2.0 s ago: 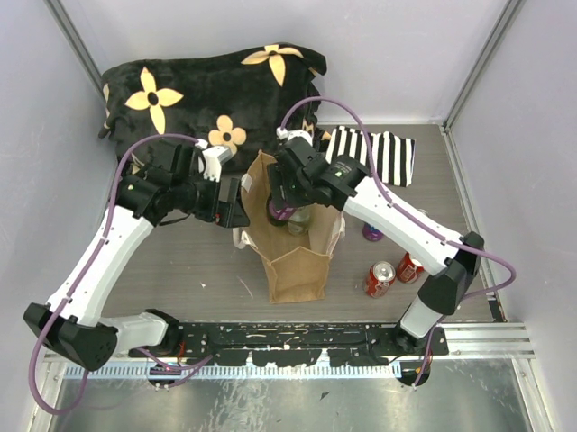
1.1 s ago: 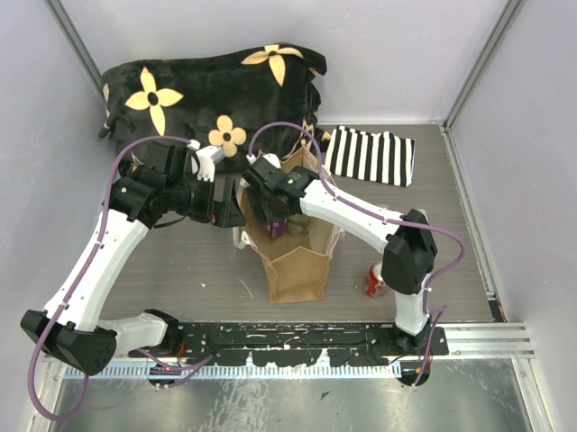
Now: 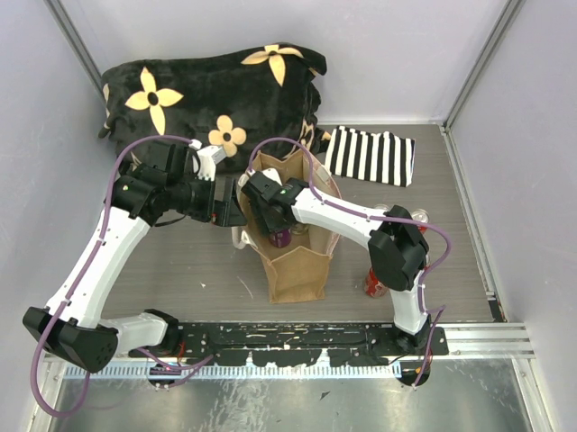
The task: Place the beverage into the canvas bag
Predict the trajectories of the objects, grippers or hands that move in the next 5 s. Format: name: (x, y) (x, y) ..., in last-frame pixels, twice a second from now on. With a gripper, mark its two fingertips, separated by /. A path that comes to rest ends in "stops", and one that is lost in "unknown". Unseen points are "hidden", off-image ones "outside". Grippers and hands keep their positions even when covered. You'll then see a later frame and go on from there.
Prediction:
purple soda can: (377, 222) (377, 222) (377, 222) hidden (377, 222) (377, 222) (377, 222) (377, 222) (377, 222) (376, 216) (371, 157)
robot's left gripper: (221, 215)/(246, 221) (223, 215)/(247, 220) (223, 213)/(248, 218) (212, 214)/(236, 225) (208, 211)/(233, 225) (207, 200)/(232, 216) (215, 211)/(238, 226) (215, 208)/(239, 223) (216, 209)/(239, 224) (217, 213)/(240, 228) (228, 216)/(249, 228)
robot's right gripper: (271, 230)/(293, 221) (271, 229)/(292, 220) (261, 213)/(285, 205) (255, 186)/(282, 179) (328, 141)/(359, 147) (362, 163)/(389, 172) (364, 205)/(392, 212) (370, 211)/(398, 217) (366, 215)/(393, 222) (368, 214)/(390, 220) (365, 149)/(389, 158)

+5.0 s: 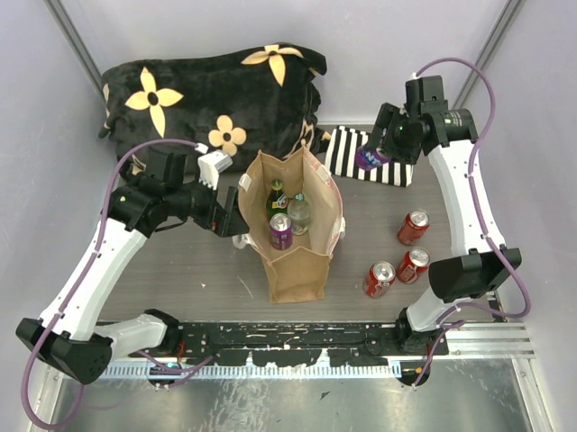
purple soda can: (373, 157) (326, 164) (302, 196) (303, 210) (304, 222) (306, 234) (304, 237) stops
robot's left gripper: (227, 216)/(249, 229) (234, 243)/(256, 249) (235, 248)/(256, 260) (237, 245)/(258, 259) (246, 237)/(266, 251) (247, 237)/(267, 251) (246, 236)/(265, 252) (246, 236)/(265, 252) (245, 241)/(264, 257) (245, 244)/(263, 259) (248, 256)/(265, 276)
robot's right gripper: (366, 150)/(389, 158) (320, 160)/(346, 165) (295, 193)/(321, 192) (304, 226)/(330, 222) (297, 228)/(322, 224) (295, 237)/(319, 232) (292, 241)/(315, 236) (291, 241)/(314, 234) (283, 232)/(312, 222) (272, 189)/(305, 182) (326, 148)/(362, 151)

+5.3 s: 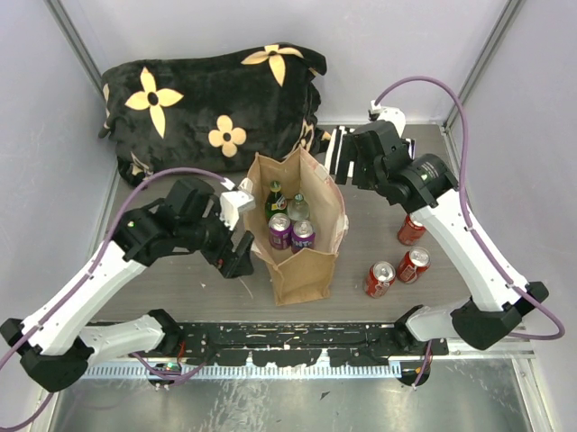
red cola can: (413, 227) (413, 227) (413, 227) (413, 227) (413, 227) (413, 227) (413, 227) (414, 221) (417, 206) (421, 184) (342, 151)
robot's left gripper: (233, 248)/(253, 269) (218, 230)/(240, 253) (278, 243)/(284, 282) (285, 261)/(284, 301) (285, 279)/(271, 314) (285, 286)/(265, 314) (284, 286)/(264, 312) stops
robot's right gripper: (343, 172)/(378, 176) (336, 198)/(369, 200) (365, 185)/(396, 195) (382, 186)/(412, 199) (383, 191)/(412, 203) (397, 192)/(425, 206) (405, 203)/(434, 215) (404, 218)/(432, 229) (404, 225)/(426, 234) (411, 180)/(433, 190) (339, 148)/(364, 151)

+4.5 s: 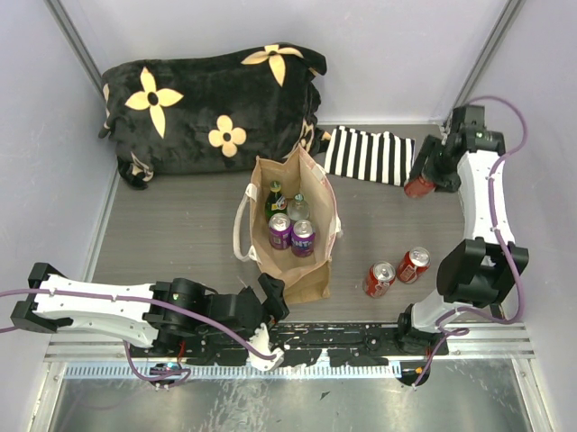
red cola can: (421, 184) (342, 151) (288, 185) (281, 232) (282, 240) (283, 248) stops
robot's right gripper: (411, 179)/(433, 189) (338, 148)/(363, 152) (288, 186)/(313, 181) (275, 232)/(299, 222) (275, 248)/(298, 237) (274, 252)/(295, 241) (271, 255)/(292, 244) (274, 255)/(294, 244) (270, 253)/(293, 240) (264, 239)/(288, 227) (269, 187)/(299, 180)

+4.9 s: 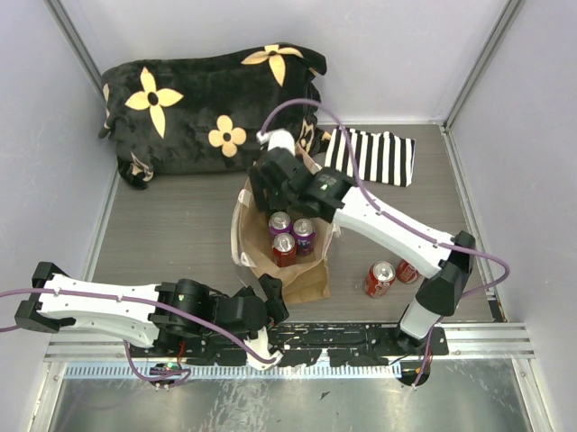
red cola can: (380, 279) (380, 279) (380, 279) (380, 279) (379, 279) (373, 252) (365, 197) (345, 194) (321, 212) (307, 228) (308, 238)
robot's left gripper: (280, 283)/(257, 304) (282, 283)/(258, 304) (282, 283)/(258, 304) (282, 283)/(258, 304) (282, 284)/(258, 304) (282, 284)/(258, 304) (282, 284)/(258, 304) (284, 285)/(260, 304) (285, 283)/(260, 302) (288, 266)/(265, 287) (290, 263)/(268, 285)
robot's right gripper: (262, 197)/(291, 189) (358, 200)/(390, 203) (361, 258)/(394, 262) (364, 270)/(397, 276) (368, 277)/(393, 282) (365, 258)/(390, 262) (360, 192)/(386, 197) (340, 169)/(366, 173) (299, 205)/(324, 202) (298, 233)/(323, 227) (302, 248)/(326, 240)

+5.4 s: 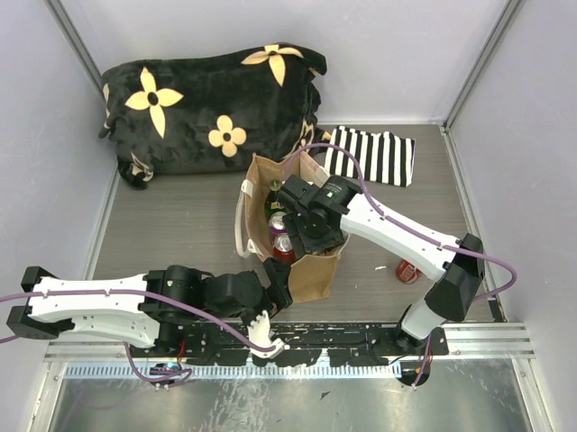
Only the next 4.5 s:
red cola can: (308, 246) hidden hidden hidden (306, 258) (306, 258) (306, 258) hidden hidden (306, 258)
robot's left gripper: (289, 268)/(267, 290) (286, 269)/(264, 292) (284, 269)/(263, 292) (285, 268)/(264, 291) (281, 262)/(262, 286) (300, 243)/(288, 270) (300, 223)/(292, 254) (271, 228)/(270, 264) (298, 225)/(301, 263) (296, 264)/(290, 303)
robot's right gripper: (304, 258)/(327, 249) (303, 266)/(325, 258) (302, 270)/(324, 263) (297, 254)/(323, 245) (293, 238)/(322, 230) (293, 226)/(323, 219) (297, 199)/(330, 195) (302, 194)/(335, 191) (323, 180)/(356, 181) (337, 188)/(370, 190)

